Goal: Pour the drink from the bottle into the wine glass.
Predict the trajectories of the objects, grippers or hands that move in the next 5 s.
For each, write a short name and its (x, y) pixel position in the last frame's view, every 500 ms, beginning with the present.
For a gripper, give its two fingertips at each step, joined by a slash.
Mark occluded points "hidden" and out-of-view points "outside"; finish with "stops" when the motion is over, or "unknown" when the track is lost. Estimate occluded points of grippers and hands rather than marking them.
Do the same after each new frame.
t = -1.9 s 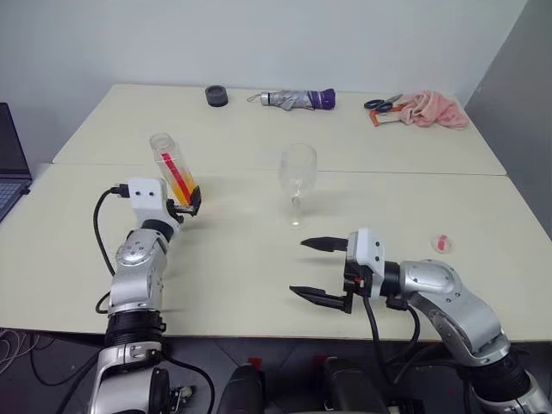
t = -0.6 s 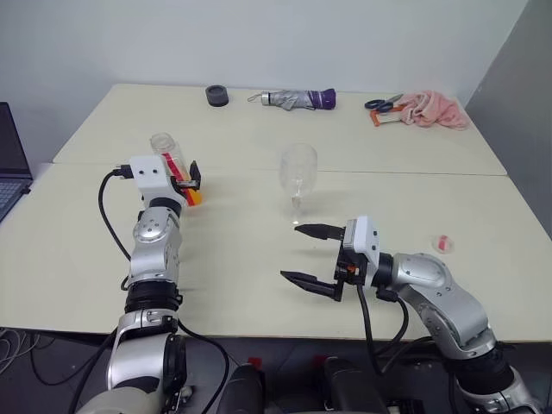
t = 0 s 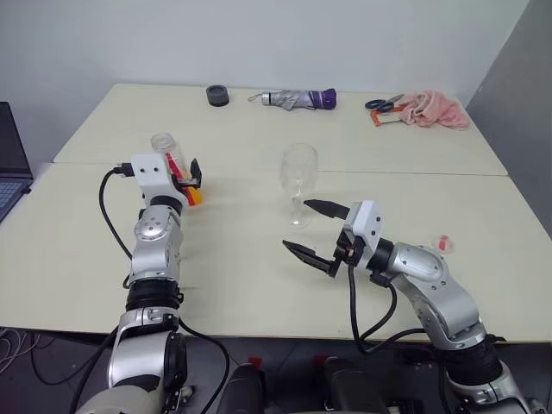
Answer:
clear juice bottle with red stripe: (177, 171) (177, 171) (184, 170) (225, 145) (256, 124) (253, 121) (255, 114) (256, 105) (255, 103) stops
left gripper: (154, 159)/(195, 158) (156, 158)/(194, 157) (164, 158)/(191, 157) (216, 130)/(236, 143) (262, 103)/(272, 130) (267, 104)/(267, 135) (271, 100)/(267, 131) (273, 93)/(266, 125) (272, 91)/(265, 122) stops
right gripper: (303, 202)/(282, 241) (303, 202)/(281, 240) (302, 203)/(281, 241) (321, 191)/(295, 225) (336, 179)/(307, 210) (339, 179)/(309, 208) (336, 180)/(306, 209) (334, 181)/(305, 210) (338, 182)/(307, 210) (336, 185)/(305, 213) (333, 187)/(302, 215)

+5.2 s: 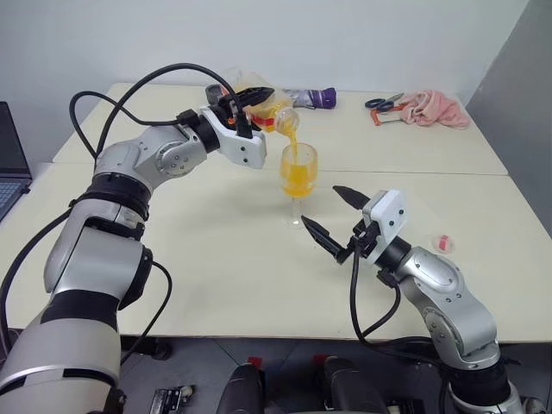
clear juice bottle with red stripe: (258, 102) (259, 97) (259, 94) (258, 91) (258, 89) (257, 93) (238, 97) (172, 161) (170, 174) (173, 180) (171, 181)
left gripper: (275, 90)/(267, 122) (277, 85)/(268, 118) (277, 84)/(268, 116) (277, 82)/(268, 114) (278, 80)/(267, 112) (272, 81)/(267, 111) (232, 78)/(259, 97) (155, 146)/(183, 151) (153, 157)/(180, 162) (156, 166)/(190, 170) (153, 174)/(194, 180)
right gripper: (332, 187)/(301, 216) (332, 184)/(300, 212) (330, 188)/(298, 216) (329, 191)/(297, 220) (328, 193)/(297, 222) (327, 193)/(296, 222) (322, 193)/(292, 224) (304, 203)/(285, 241) (292, 209)/(274, 250) (291, 213)/(274, 253) (295, 221)/(279, 261)

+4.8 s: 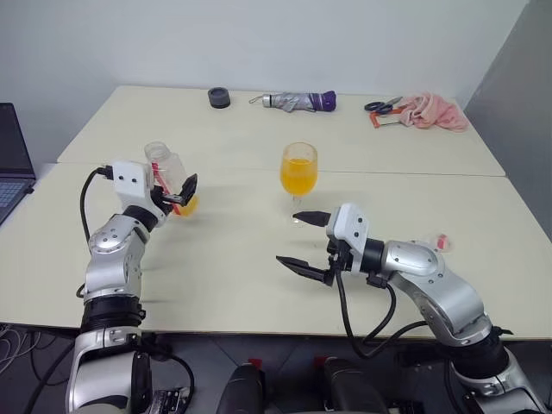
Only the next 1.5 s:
left gripper: (155, 168)/(196, 173) (149, 184)/(191, 189) (139, 207)/(181, 209) (136, 218)/(179, 220)
right gripper: (292, 216)/(276, 256) (301, 229)/(284, 268) (332, 225)/(308, 252) (350, 223)/(323, 242)

